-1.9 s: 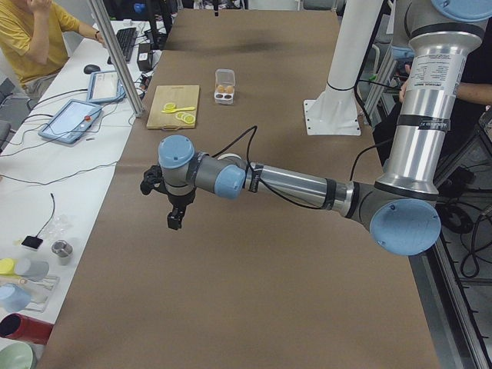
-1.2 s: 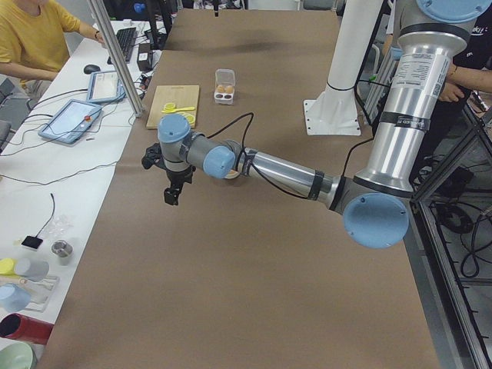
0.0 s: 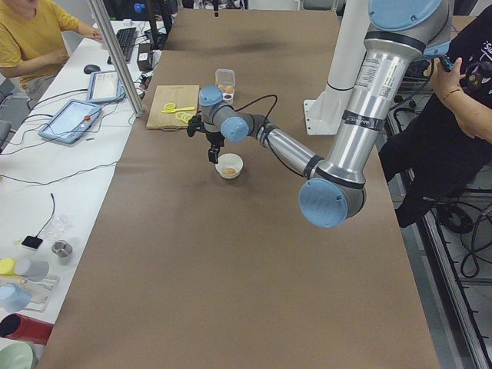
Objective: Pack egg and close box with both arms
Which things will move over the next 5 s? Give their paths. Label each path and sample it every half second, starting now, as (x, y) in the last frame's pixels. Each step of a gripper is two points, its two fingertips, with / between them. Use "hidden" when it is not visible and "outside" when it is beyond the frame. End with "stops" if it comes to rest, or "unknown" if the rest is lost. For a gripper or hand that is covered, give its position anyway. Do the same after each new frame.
robot's left gripper: (215, 163)/(221, 147) (220, 168)/(224, 154) (222, 170)/(227, 157) (225, 171)/(230, 158) (226, 173)/(231, 160) (228, 174)/(233, 161) (230, 174)/(235, 161) (231, 176)/(235, 165) (231, 176)/(235, 167) (231, 175)/(235, 167) (231, 172)/(234, 165)

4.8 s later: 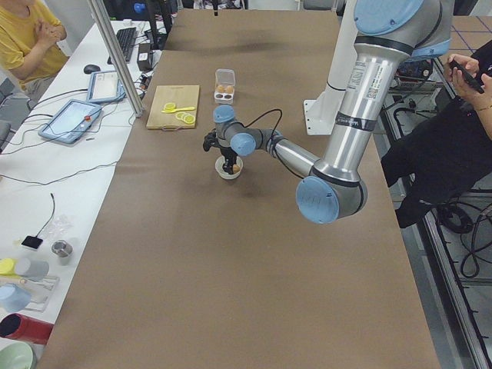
brown egg: (235, 168) (230, 158) hidden hidden hidden (211, 81) (216, 84) (220, 85) (222, 87) (220, 93) hidden
robot's left gripper: (231, 174)/(234, 167) (227, 164)/(230, 156) (214, 135)/(217, 128) (206, 104)/(208, 96) (204, 90)/(206, 82) (210, 86)/(212, 78) (217, 90)/(219, 82) (222, 92)/(224, 85) (222, 90)/(224, 82) (220, 93)/(224, 79) (213, 99)/(219, 86)

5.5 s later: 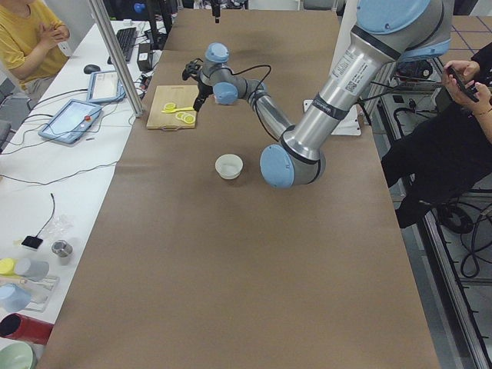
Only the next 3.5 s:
robot's left gripper: (197, 111)/(206, 98) (177, 133)/(190, 118) (172, 138)/(186, 123) (172, 142)/(186, 126) (172, 143)/(186, 128) (169, 164)/(183, 147) (171, 206)/(184, 185) (183, 229)/(193, 206)
robot's right gripper: (217, 23)/(214, 17) (222, 46)/(217, 41) (226, 63)/(224, 61) (229, 73)/(226, 71) (229, 76)/(223, 74) (218, 55)/(210, 48) (210, 29)/(206, 20) (215, 14)/(215, 7)

